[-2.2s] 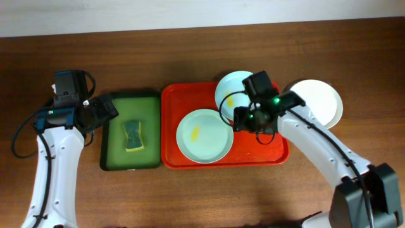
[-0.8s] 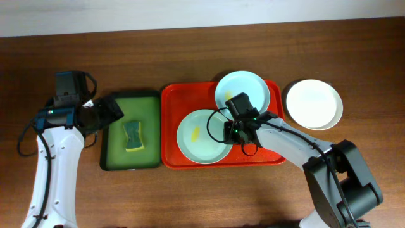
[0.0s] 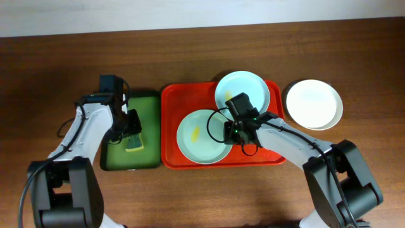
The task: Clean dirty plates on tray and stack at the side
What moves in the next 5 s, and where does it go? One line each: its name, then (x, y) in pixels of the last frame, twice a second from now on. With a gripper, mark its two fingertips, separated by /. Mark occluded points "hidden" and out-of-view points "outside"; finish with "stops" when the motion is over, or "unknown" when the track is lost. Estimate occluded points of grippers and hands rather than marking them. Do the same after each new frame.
green and yellow sponge: (134, 136) (134, 134) (146, 116) (159, 115) (168, 119) (174, 125) (180, 131) (188, 125) (195, 137) (183, 127) (156, 131)
robot's left gripper: (125, 134)/(137, 130) (135, 133)/(135, 133) (145, 114)/(145, 114) (151, 114)/(151, 114) (166, 115)/(166, 115) (166, 115)/(166, 115) (174, 122)/(174, 122) (194, 128)/(194, 128) (194, 136)/(194, 136) (185, 125)/(185, 125) (165, 120)/(165, 120)
robot's right gripper: (232, 136)/(232, 136) (229, 137)/(235, 138) (227, 139)/(227, 139) (225, 142)/(225, 142) stops

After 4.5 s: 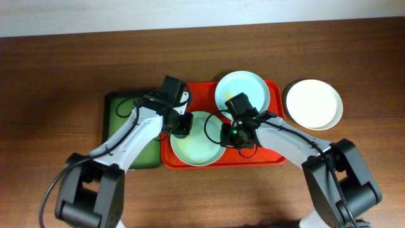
pale green plate: (198, 139) (198, 139) (198, 139) (198, 139) (197, 136) (181, 126) (148, 107) (133, 80) (150, 81) (180, 78) (271, 86)
green and yellow sponge: (183, 127) (156, 131) (135, 135) stops
robot's left gripper: (185, 125)/(185, 125) (165, 120)/(165, 120) (131, 134)/(137, 133) (66, 125)/(95, 104) (62, 126)/(90, 104) stops
robot's right gripper: (225, 142)/(225, 142) (225, 142)/(225, 142) (225, 142)/(225, 142) (219, 141)/(230, 143) (224, 141)/(224, 141) (223, 128)/(223, 128) (177, 100)/(177, 100) (148, 71)/(148, 71) (156, 71)/(156, 71) (206, 75)/(206, 75) (349, 116)/(349, 116)

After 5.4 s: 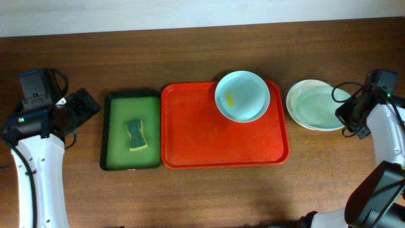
pale green plate: (323, 108) (319, 106) (315, 104) stops
light blue plate: (242, 96) (242, 96) (242, 96) (242, 96) (232, 111) (225, 120) (221, 123) (218, 125) (217, 128) stops
robot's left gripper: (62, 126)/(90, 104) (62, 126)/(90, 104) (62, 126)/(90, 104) (62, 126)/(90, 104) (62, 126)/(90, 104) (62, 126)/(90, 104) (62, 126)/(90, 104) (62, 126)/(90, 104) (62, 126)/(90, 104) (108, 129)/(132, 120) (130, 132)/(143, 129)
robot's right gripper: (348, 123)/(348, 123) (327, 113)/(340, 125) (251, 103)/(267, 105) (266, 101)/(269, 102) (248, 130)/(255, 132) (253, 116)/(259, 117) (239, 127)/(244, 128) (239, 131)/(243, 132) (238, 122)/(253, 120) stops

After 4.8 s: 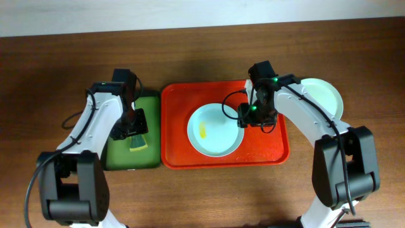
green and yellow sponge: (136, 136) (136, 136) (137, 136) (137, 136) (137, 133) (135, 129) (135, 129) (136, 129) (136, 129) (137, 129) (151, 116)
robot's left gripper: (126, 137)/(143, 133) (134, 136)/(144, 133) (132, 135)/(141, 132) (135, 134)/(139, 132) (136, 132)/(139, 131) (136, 129)/(136, 129) (138, 125)/(138, 125) (138, 125)/(138, 125) (138, 125)/(138, 125) (138, 124)/(138, 124) (140, 109)/(140, 109)
robot's right gripper: (238, 125)/(253, 124) (238, 124)/(253, 123) (238, 124)/(252, 123) (240, 131)/(247, 131) (237, 132)/(237, 132) (233, 130)/(240, 130) (232, 126)/(241, 126) (234, 121)/(241, 121) (235, 123)/(242, 123) (238, 127)/(238, 127) (238, 132)/(238, 132)

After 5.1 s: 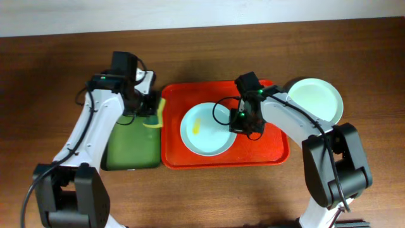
light blue plate: (208, 129) (197, 131) stops
green and yellow sponge: (154, 113) (189, 120) (187, 125) (185, 130) (192, 136) (187, 131) (162, 125) (131, 126) (133, 134) stops
robot's left gripper: (153, 109)/(153, 109) (190, 115)/(190, 115) (193, 125)/(193, 125) (188, 127)/(188, 127) (188, 121)/(188, 121) (182, 116)/(182, 116) (197, 123)/(197, 123) (130, 131)/(134, 130) (83, 107)/(116, 93) (83, 107)/(116, 93) (50, 118)/(81, 97)
robot's right gripper: (235, 131)/(235, 131) (223, 132)/(227, 132) (226, 134)/(226, 134) (226, 134)/(226, 134) (225, 134)/(226, 134) (225, 134)/(225, 134) (225, 133)/(225, 133) (225, 134)/(225, 134) (225, 134)/(225, 134) (225, 135)/(229, 136) (226, 131)/(226, 131)

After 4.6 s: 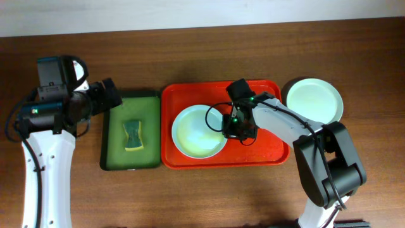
light blue plate: (199, 131) (201, 131) (202, 129) (200, 121) (176, 112) (137, 96) (139, 88) (158, 97) (230, 101) (315, 103) (315, 103)
robot's left gripper: (83, 105)/(116, 92) (50, 118)/(81, 97) stops
robot's right gripper: (225, 136)/(230, 136) (226, 130)/(226, 130) (228, 127)/(229, 127) (229, 121)/(229, 121) (215, 109)/(215, 109) (162, 88)/(162, 88) (157, 82)/(157, 82) (179, 88)/(179, 88) (347, 110)/(347, 110) (312, 110)/(332, 122) (263, 119)/(289, 116)

